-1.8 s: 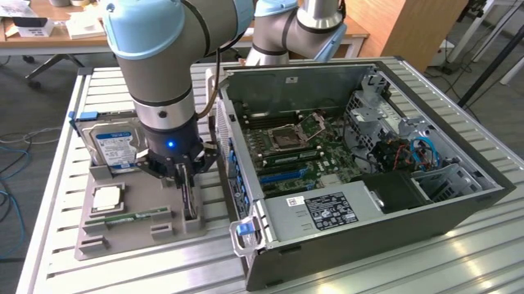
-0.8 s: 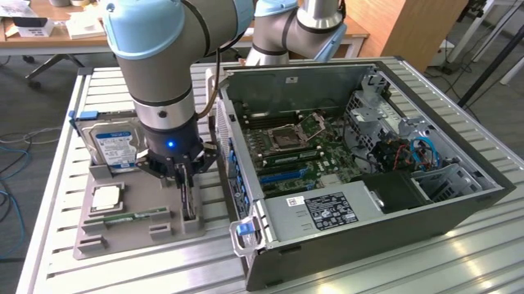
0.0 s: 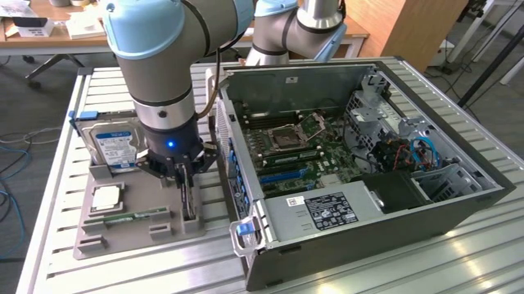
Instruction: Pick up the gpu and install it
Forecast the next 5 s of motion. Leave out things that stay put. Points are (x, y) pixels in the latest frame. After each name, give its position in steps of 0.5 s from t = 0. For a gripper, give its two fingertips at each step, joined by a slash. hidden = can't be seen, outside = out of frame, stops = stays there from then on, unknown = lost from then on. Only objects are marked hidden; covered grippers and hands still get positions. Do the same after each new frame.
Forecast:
graphics card: (185, 183) (185, 181) (184, 178) (184, 176) (183, 173) (183, 167) (182, 161) (181, 154) (180, 146) (179, 138) (177, 129)
gripper: (191, 185)/(182, 186) (191, 184)/(182, 185) (191, 181)/(182, 183) (190, 178)/(181, 180) (190, 175)/(180, 176) (189, 169)/(179, 170) (188, 162)/(178, 164) (187, 156)/(177, 157) (186, 148)/(176, 150) (185, 141)/(174, 142) (184, 132)/(173, 134)

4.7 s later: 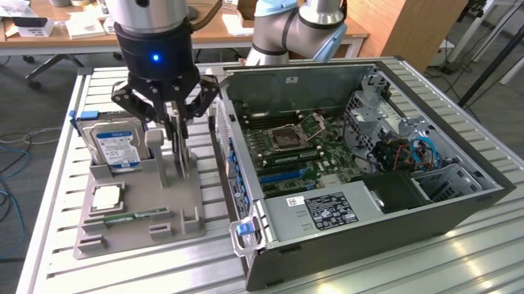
graphics card: (178, 135) (177, 125) (176, 117) (175, 109) (175, 105) (175, 101) (175, 98) (174, 94) (184, 93) (194, 92) (204, 91)
gripper: (185, 138)/(174, 139) (183, 129)/(172, 130) (182, 120)/(170, 121) (181, 112)/(169, 113) (180, 105)/(168, 106) (179, 99)/(167, 100) (179, 98)/(167, 99) (182, 97)/(169, 99) (190, 97)/(178, 98) (200, 96)/(187, 97) (209, 95)/(197, 96)

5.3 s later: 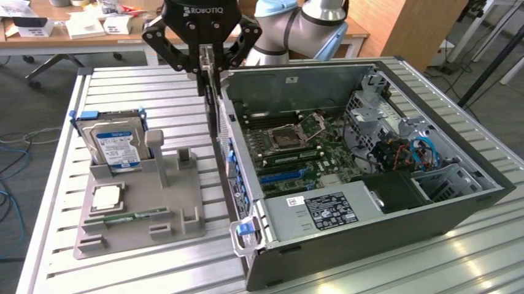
graphics card: (210, 91) (222, 90) (234, 88) (246, 88) (257, 87) (268, 87) (279, 86) (290, 85) (300, 85) (311, 84) (320, 84)
gripper: (215, 94)/(203, 96) (226, 93)/(214, 95) (237, 93)/(226, 94) (249, 92)/(237, 93) (259, 91)/(248, 92) (270, 90)/(259, 91) (280, 89)/(270, 90) (291, 88)/(280, 89) (301, 87)/(291, 88) (311, 86)/(301, 87) (320, 85)/(310, 86)

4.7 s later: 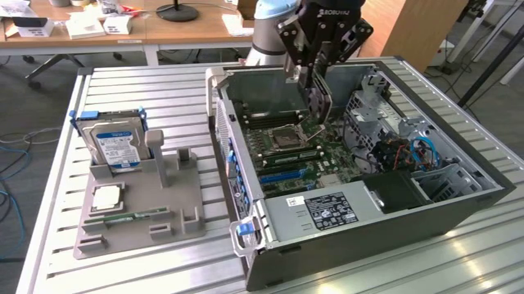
graphics card: (315, 84) (324, 84) (331, 83) (337, 83) (340, 83) stops
gripper: (314, 86)/(304, 87) (323, 85)/(314, 86) (332, 84)/(322, 85) (338, 84)/(328, 85) (341, 84)/(332, 84) stops

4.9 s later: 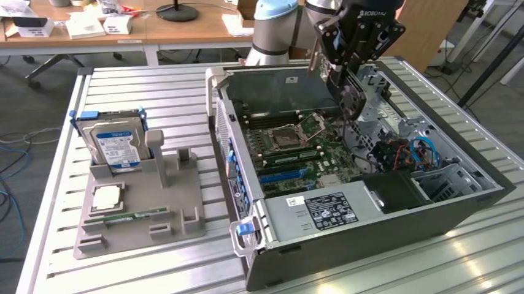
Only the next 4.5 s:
graphics card: (342, 82) (342, 82) (341, 82) (339, 82) (338, 81) (337, 81) (335, 80) stops

